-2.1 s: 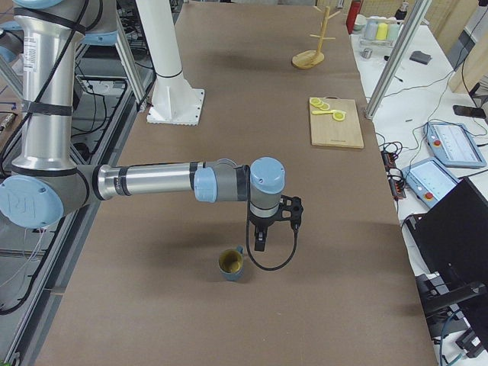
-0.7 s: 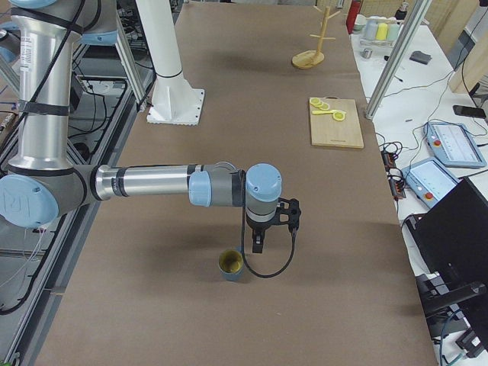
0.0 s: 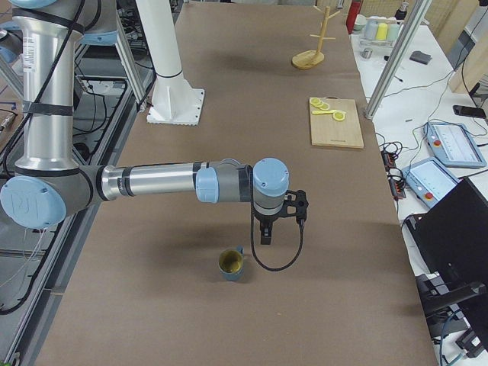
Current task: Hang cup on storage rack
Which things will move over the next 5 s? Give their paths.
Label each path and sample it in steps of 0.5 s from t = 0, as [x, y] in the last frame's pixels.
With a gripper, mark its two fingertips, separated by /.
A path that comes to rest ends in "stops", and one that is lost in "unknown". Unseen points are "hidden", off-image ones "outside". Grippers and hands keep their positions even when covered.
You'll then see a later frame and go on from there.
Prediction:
robot's right gripper: [266, 211]/[265, 238] [265, 210]/[264, 237] [259, 216]/[257, 243] [245, 232]/[240, 259] [228, 247]/[216, 274] [240, 258]/[228, 284] [239, 263]/[227, 289] [238, 256]/[228, 282] [235, 257]/[226, 283] [234, 255]/[225, 281] [234, 254]/[229, 272]

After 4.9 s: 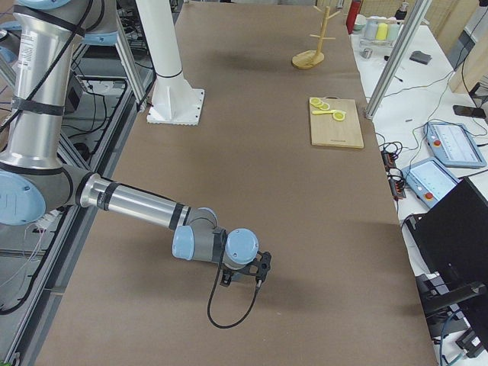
blue cup with yellow interior: [232, 265] hidden hidden hidden [291, 109] [285, 98] [281, 98] [277, 100] [273, 101] stops
robot's right gripper: [234, 253]/[227, 275] [235, 254]/[234, 258] [262, 219]/[262, 220] [300, 158]/[301, 159] [295, 111]/[296, 111] [287, 97]/[287, 97] [285, 96]/[285, 96] [280, 96]/[280, 96] [277, 101]/[278, 102] [273, 101]/[277, 104] [275, 94]/[286, 102]

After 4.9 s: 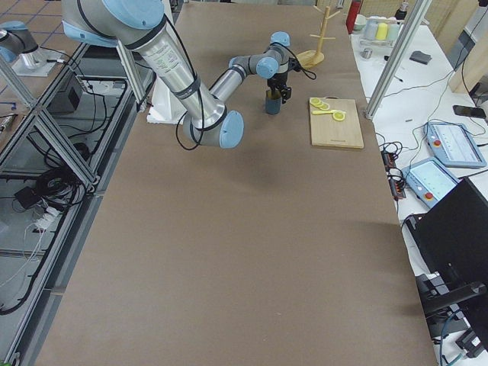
robot's left gripper: outside outside outside outside [268, 5]/[263, 6] [270, 18]/[264, 18] [277, 36]/[270, 38] [279, 53]/[268, 56] [279, 69]/[267, 72] [272, 77]/[259, 79] [265, 85]/[252, 88]
robot's right gripper: [274, 97]/[283, 104] [281, 87]/[293, 97] [293, 90]/[304, 102] [298, 104]/[309, 116] [296, 117]/[306, 131] [295, 124]/[304, 138] [302, 126]/[310, 141] [306, 127]/[315, 143] [307, 127]/[315, 143] [310, 130]/[319, 147] [310, 133]/[319, 150]

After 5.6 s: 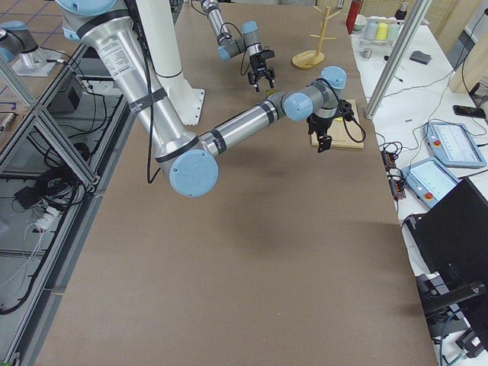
blue cup with yellow interior: [273, 101] [273, 101] [273, 101] [274, 101] [274, 101] [279, 94] [289, 77] [299, 60] [299, 48] [294, 40] [297, 35]
robot's left gripper: [271, 88]/[258, 92] [275, 88]/[263, 93] [274, 91]/[263, 95] [269, 94]/[262, 97] [267, 96]/[261, 97] [268, 95]/[265, 96] [275, 88]/[272, 89] [289, 68]/[286, 68] [287, 49]/[285, 48] [282, 43]/[281, 41] [284, 37]/[283, 34]
robot's right gripper: [311, 135]/[320, 152] [311, 135]/[320, 152] [311, 136]/[320, 152] [311, 136]/[320, 152] [311, 135]/[321, 151] [311, 133]/[321, 150] [311, 131]/[320, 148] [311, 128]/[321, 144] stops

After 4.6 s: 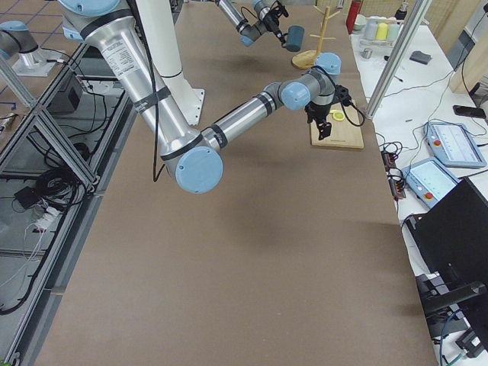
blue cup with yellow interior: [294, 39] [298, 35] [302, 31] [306, 30] [311, 29] [316, 29] [320, 27] [324, 24] stops
robot's left gripper: [282, 42]/[281, 40] [285, 36]/[284, 33] [289, 33]/[288, 30] [292, 34]/[291, 31] [296, 33]/[296, 30] [302, 30]/[303, 27] [310, 23]/[311, 19] [316, 19]/[318, 15] [317, 19]/[318, 15] [316, 19]/[317, 15] [313, 19]/[314, 15]
robot's right gripper: [310, 124]/[321, 139] [311, 127]/[321, 144] [318, 163]/[327, 183] [314, 200]/[321, 224] [304, 214]/[309, 239] [300, 212]/[304, 238] [299, 207]/[302, 233] [299, 205]/[302, 231] stops

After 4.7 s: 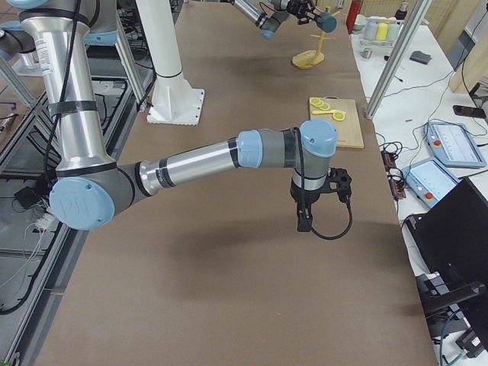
robot's left gripper: [315, 19]/[316, 15] [312, 19]/[313, 15] [312, 19]/[313, 15] [312, 19]/[313, 15] [311, 20]/[315, 12] [308, 20]/[315, 3] [300, 8]/outside outside outside outside outside

